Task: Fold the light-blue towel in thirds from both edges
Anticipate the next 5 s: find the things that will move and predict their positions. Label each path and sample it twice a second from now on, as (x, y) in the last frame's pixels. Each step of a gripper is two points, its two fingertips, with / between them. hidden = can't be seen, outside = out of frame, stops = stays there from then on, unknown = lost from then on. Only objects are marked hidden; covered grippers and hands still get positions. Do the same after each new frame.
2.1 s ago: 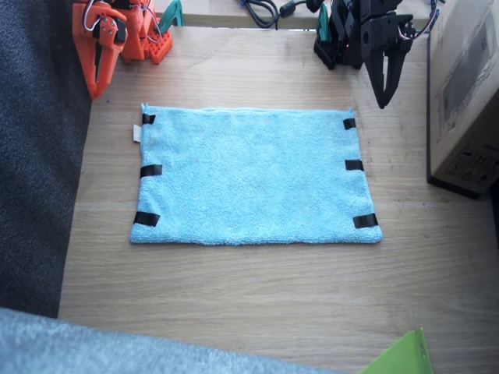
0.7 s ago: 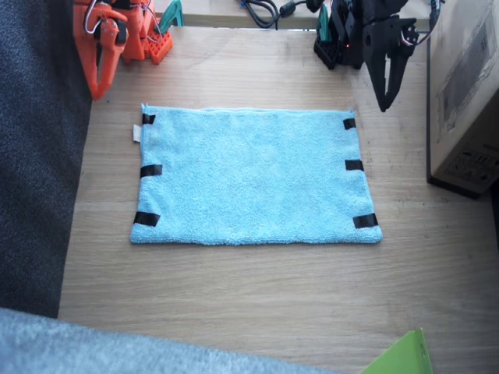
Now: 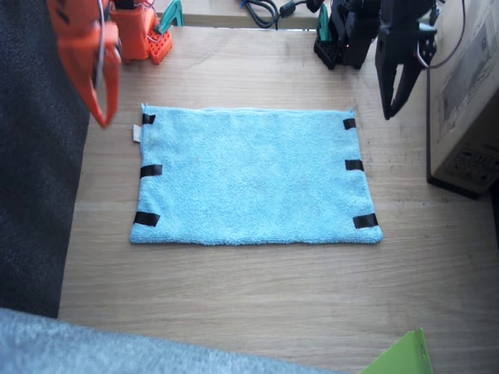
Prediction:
left gripper: (104, 128)/(108, 125) (126, 151)/(143, 146) (140, 155)/(158, 149) (136, 159)/(157, 151) (136, 161)/(156, 153) (136, 162)/(156, 153) (136, 162)/(156, 153) (136, 162)/(156, 153) (136, 162)/(156, 153) (140, 162)/(154, 156) (142, 159)/(150, 155)
right gripper: (387, 120)/(390, 118) (379, 132)/(396, 132) (376, 131)/(395, 132) (378, 129)/(398, 129) (377, 128)/(396, 128) (360, 131)/(382, 134) (355, 143)/(377, 146) (350, 150)/(371, 153) (349, 153)/(367, 157) (348, 153)/(357, 152) (348, 153)/(355, 151)

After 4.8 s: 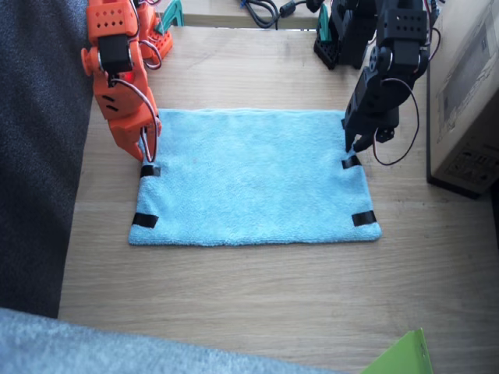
light-blue towel: (253, 175) (253, 173) (260, 174) (268, 175) (277, 175) (282, 174) (283, 173) (277, 173) (267, 174) (260, 174) (256, 173)
left gripper: (142, 162)/(150, 159) (141, 153)/(150, 150) (166, 140)/(173, 135) (193, 140)/(198, 134) (223, 144)/(227, 138) (245, 138)/(252, 123) (212, 156)/(226, 139) (179, 169)/(196, 156) (168, 166)/(186, 153) (158, 159)/(177, 148) (152, 152)/(171, 141)
right gripper: (348, 153)/(355, 151) (348, 153)/(355, 151) (348, 152)/(355, 150) (348, 151)/(355, 150) (348, 151)/(355, 150) (348, 151)/(355, 150) (348, 143)/(355, 141) (331, 136)/(338, 135) (304, 133)/(309, 137) (278, 135)/(283, 141) (258, 134)/(267, 148)

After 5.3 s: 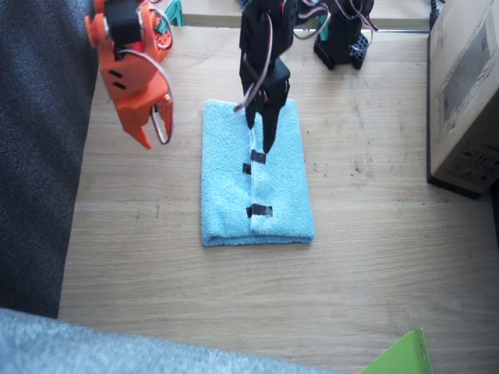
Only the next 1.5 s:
left gripper: (150, 150)/(169, 139) (131, 137)/(143, 130) (111, 125)/(117, 121) (101, 113)/(105, 110)
right gripper: (250, 129)/(266, 153) (313, 123)/(323, 135) (376, 117)/(381, 117) (384, 115)/(387, 113)

